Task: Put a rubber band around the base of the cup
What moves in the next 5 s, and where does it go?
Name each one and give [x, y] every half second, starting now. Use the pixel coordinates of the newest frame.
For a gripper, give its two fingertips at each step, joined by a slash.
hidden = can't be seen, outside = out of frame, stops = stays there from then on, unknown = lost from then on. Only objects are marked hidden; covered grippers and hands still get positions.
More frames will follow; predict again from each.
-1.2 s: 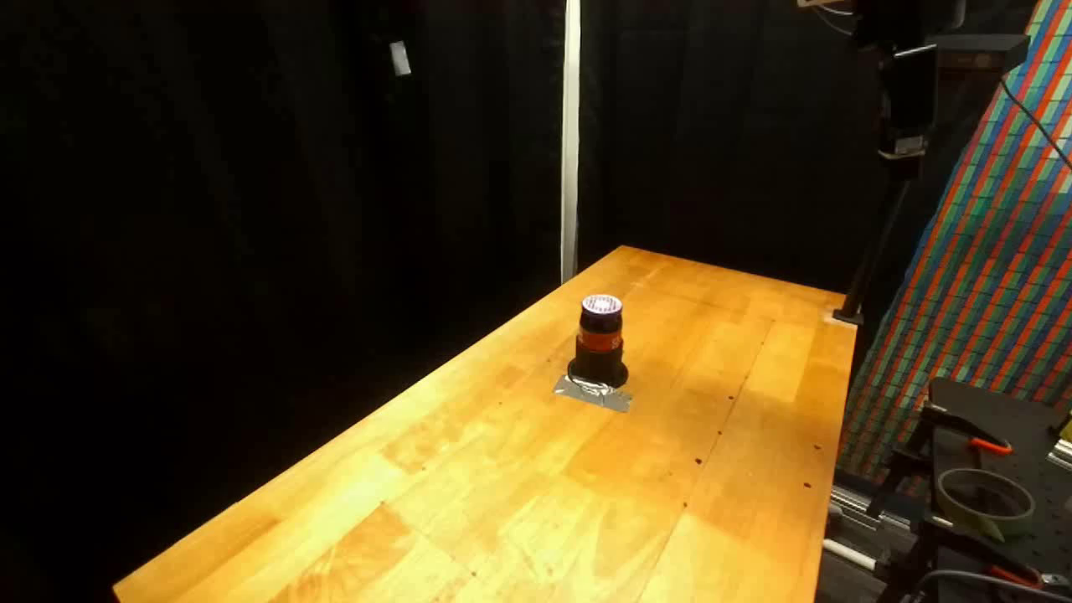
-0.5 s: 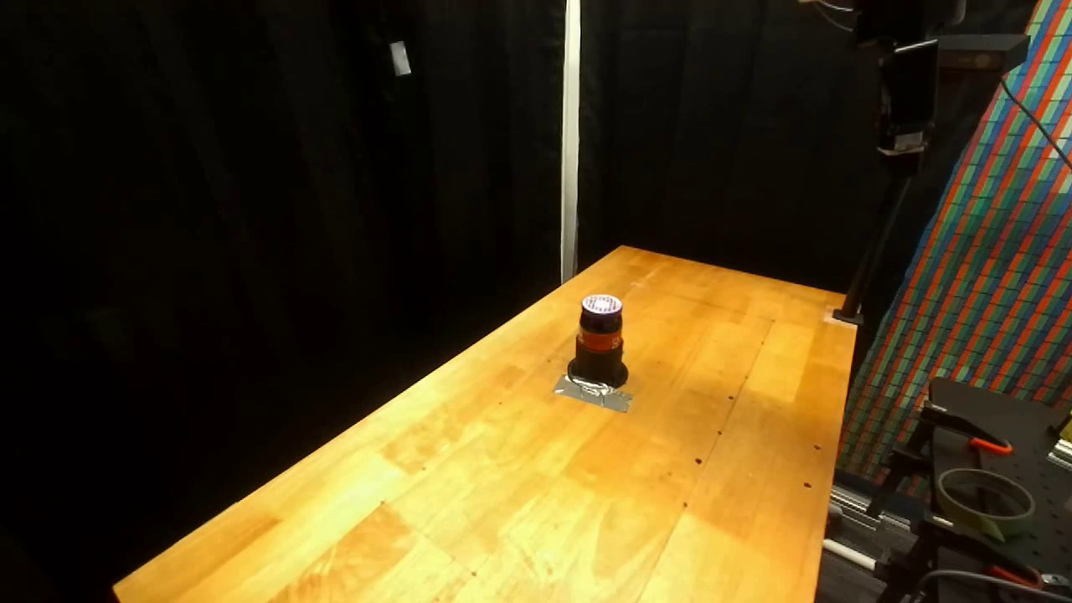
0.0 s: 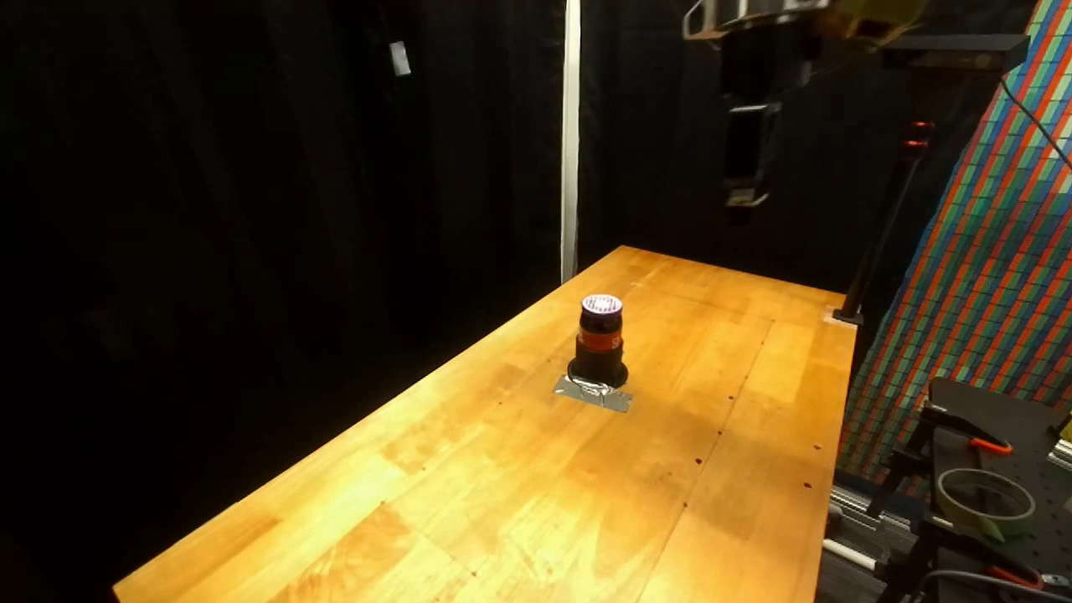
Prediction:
thin rubber band: [747, 201] [623, 247] [605, 270] [594, 292] [596, 300] [601, 308] [618, 325] [616, 333] [614, 327] [611, 320] [611, 317]
gripper: [756, 203]/[745, 222] [633, 241]/[603, 268] [614, 260]/[583, 286] [610, 281]/[578, 307] [609, 300]/[577, 323] [618, 306]/[584, 325] [647, 328]/[615, 345] [648, 348]/[616, 365] [639, 344]/[626, 350] [631, 338]/[629, 339] [634, 326]/[632, 327]

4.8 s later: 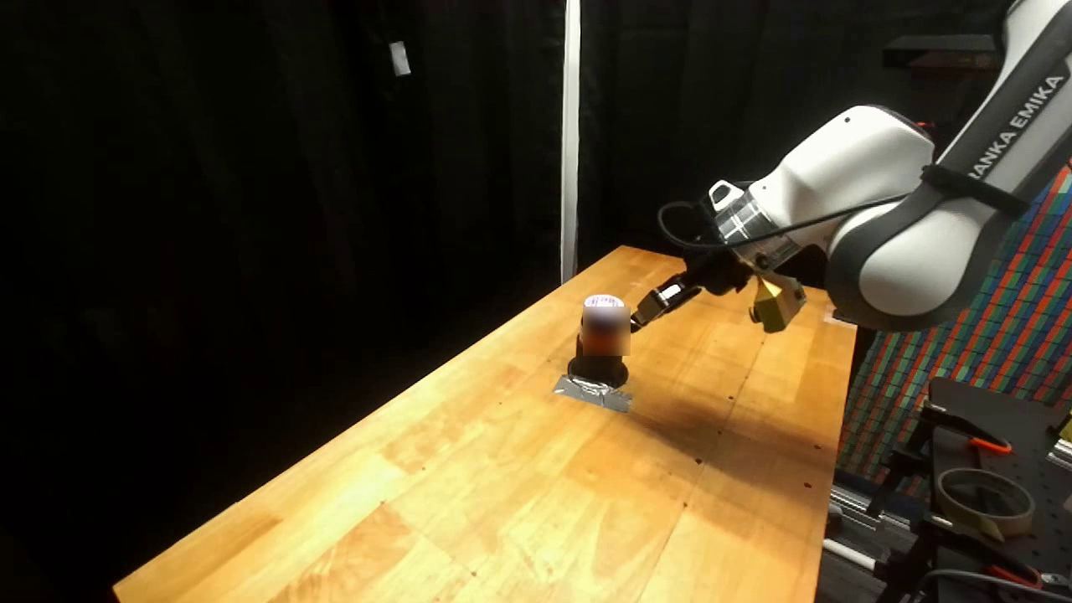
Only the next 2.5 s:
gripper: [629, 328]/[626, 330] [641, 330]/[639, 331] [652, 342]/[650, 345] [637, 345]/[635, 349] [604, 318]/[602, 322] [598, 315]/[591, 326]

